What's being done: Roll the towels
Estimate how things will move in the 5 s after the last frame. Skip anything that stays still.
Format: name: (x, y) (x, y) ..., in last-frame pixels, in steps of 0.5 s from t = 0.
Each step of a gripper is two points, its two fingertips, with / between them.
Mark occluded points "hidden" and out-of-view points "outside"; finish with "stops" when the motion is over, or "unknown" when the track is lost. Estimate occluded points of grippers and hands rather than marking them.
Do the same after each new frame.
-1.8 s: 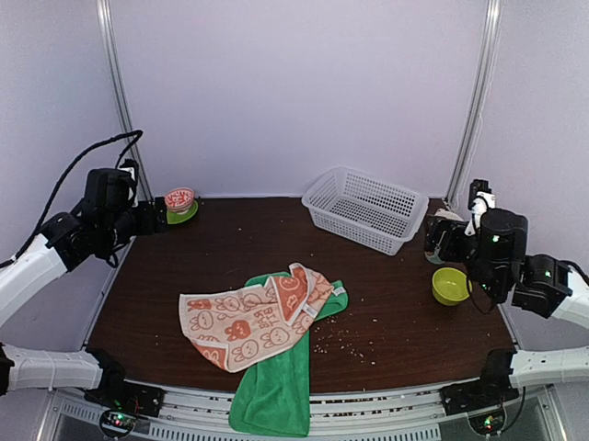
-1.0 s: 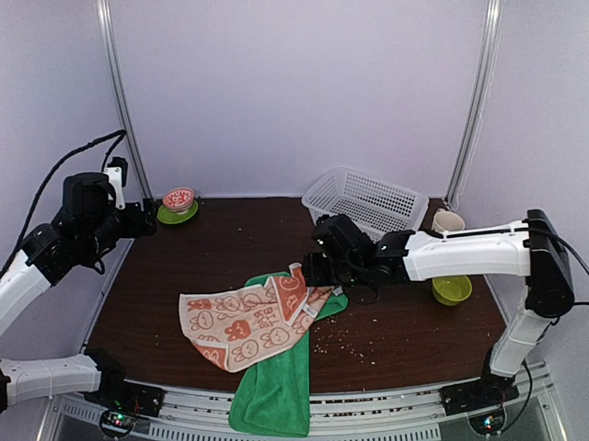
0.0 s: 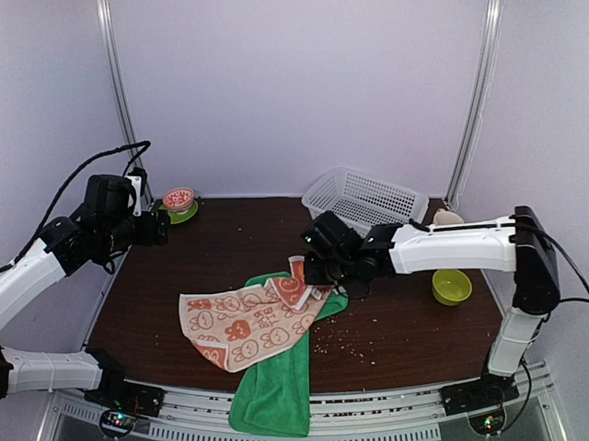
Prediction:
orange bunny-pattern towel: (255, 317) (318, 307) (372, 298) (381, 295) (380, 296) (368, 302) (352, 300) (334, 260) (337, 282) (340, 305) (349, 306)
green towel: (280, 354) (279, 354) (278, 355) (277, 355) (275, 356) (223, 308) (166, 254) stops
robot's left gripper: (134, 218)/(170, 221) (166, 229)/(198, 234) (239, 277)/(270, 287) (274, 305)/(299, 317) (274, 317)/(275, 317) (184, 183)/(185, 183) (162, 250)/(198, 253) (160, 227)/(192, 228) (174, 246)/(206, 249) (220, 283)/(246, 298) (231, 293)/(257, 315)
robot's right gripper: (315, 269)/(315, 269) (423, 188)/(424, 188) (447, 192)/(448, 192) (436, 221)/(436, 221) (439, 219)/(439, 219) (428, 205)/(429, 205) (369, 234)/(370, 234) (342, 135)/(342, 135) (393, 278)/(393, 278) (412, 257)/(412, 258) (425, 257)/(425, 257)

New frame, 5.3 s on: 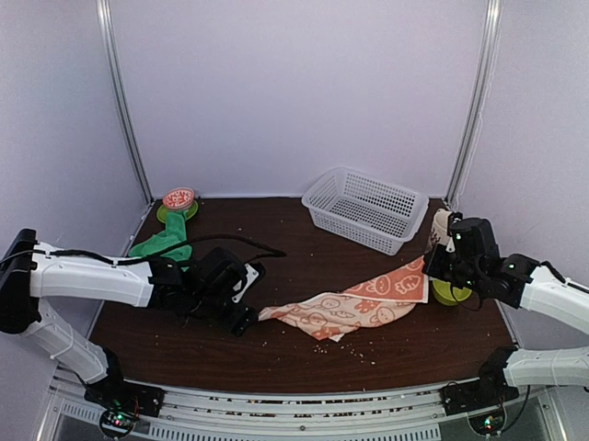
orange bunny-pattern towel: (354, 304) (356, 304) (355, 305) (353, 305) (351, 306) (345, 297) (336, 275) (322, 302) (316, 315) (316, 315) (316, 310)
robot's left gripper: (234, 300)/(256, 321) (250, 310)/(265, 326) (258, 310)/(258, 311) (258, 301)/(259, 301) (258, 300)/(259, 300) (237, 268)/(238, 269) (218, 271)/(219, 272) (221, 295)/(241, 312) (233, 353)/(246, 371) (241, 364)/(251, 378) (240, 362)/(241, 363)
robot's right gripper: (426, 257)/(427, 257) (425, 259)/(425, 259) (419, 254)/(437, 261) (417, 283)/(432, 290) (411, 273)/(419, 278) (410, 253)/(410, 253) (422, 259)/(422, 259) (426, 282)/(427, 282) (425, 283)/(426, 283) (425, 282)/(426, 283) (429, 279)/(430, 279)

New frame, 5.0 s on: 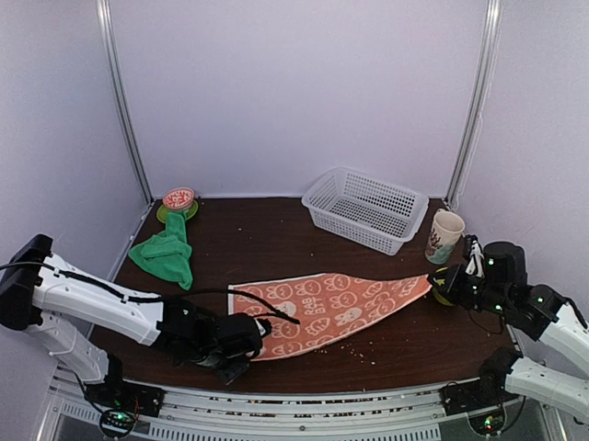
orange bunny-pattern towel: (316, 310) (349, 290) (328, 294) (317, 315) (316, 307) stops
robot's left gripper: (239, 359)/(240, 360) (231, 274)/(232, 275) (209, 272)/(210, 273) (220, 256)/(220, 256) (237, 268)/(238, 269) (241, 263)/(242, 263) (241, 268)/(241, 268) (242, 269)/(242, 269) (238, 280)/(244, 282) (214, 285)/(242, 287) (212, 287)/(235, 276)
robot's right gripper: (430, 277)/(430, 278) (452, 217)/(453, 218) (460, 246)/(461, 247) (420, 264)/(420, 265) (393, 256)/(396, 259) (385, 245)/(396, 254) (389, 247)/(398, 258) (393, 254)/(393, 254) (403, 274)/(403, 274) stops

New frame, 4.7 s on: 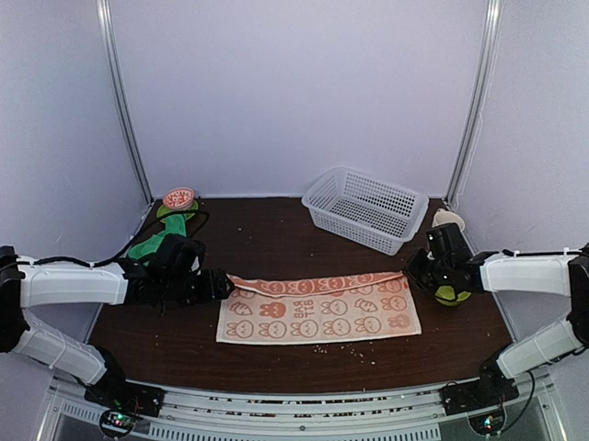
robot's left gripper: (207, 293)/(234, 286) (220, 288)/(237, 276) (224, 285)/(232, 278) (229, 277)/(229, 276) (222, 286)/(222, 286) (224, 296)/(225, 295) (222, 300)/(223, 300) (221, 312)/(222, 311) (222, 324)/(223, 323) stops
robot's right gripper: (404, 271)/(404, 271) (406, 276)/(406, 276) (406, 275)/(406, 275) (405, 267)/(405, 267) (408, 274)/(408, 274) (411, 279)/(411, 279) (417, 287)/(417, 287) (421, 301)/(421, 301) (418, 314)/(418, 314) (415, 322)/(415, 323) (419, 320)/(419, 320)

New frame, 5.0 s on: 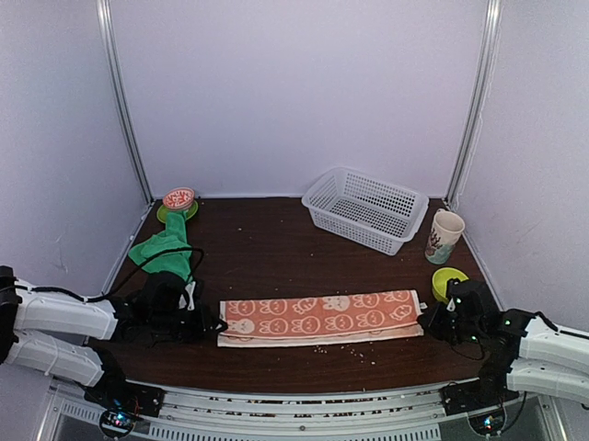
orange bunny-pattern towel: (320, 320) (323, 322) (324, 323) (323, 324) (323, 324) (322, 324) (318, 326) (303, 327) stops
robot's left gripper: (225, 327)/(226, 327) (227, 335)/(228, 334) (226, 337)/(240, 332) (198, 336)/(219, 330) (210, 315)/(226, 312) (248, 315)/(252, 314) (238, 322)/(239, 322) (219, 319)/(232, 317) (264, 302)/(279, 302) (239, 321)/(253, 321) (216, 326)/(230, 325)
robot's right gripper: (419, 319)/(419, 319) (421, 327)/(421, 327) (415, 323)/(427, 332) (424, 304)/(446, 322) (410, 304)/(421, 310) (395, 303)/(406, 309) (388, 300)/(409, 310) (394, 294)/(416, 303) (395, 307)/(413, 314) (397, 319)/(410, 323) (402, 325)/(409, 327)

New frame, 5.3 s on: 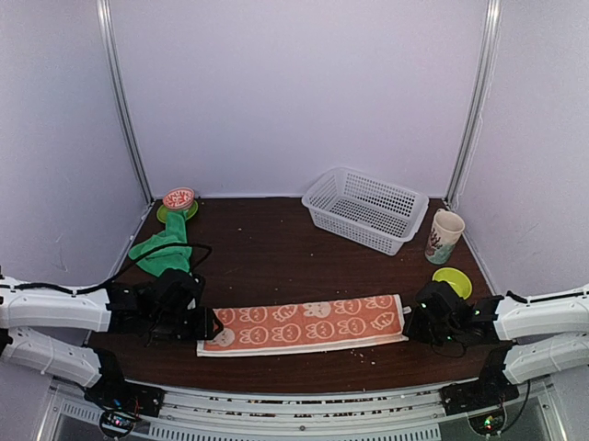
robot's left gripper: (208, 328)/(222, 327) (201, 325)/(214, 324) (195, 327)/(210, 326) (187, 338)/(200, 337) (197, 342)/(204, 341) (201, 340)/(201, 340) (200, 341)/(201, 341) (197, 337)/(198, 337) (197, 334)/(198, 334) (195, 341)/(196, 341) (196, 348)/(198, 348)

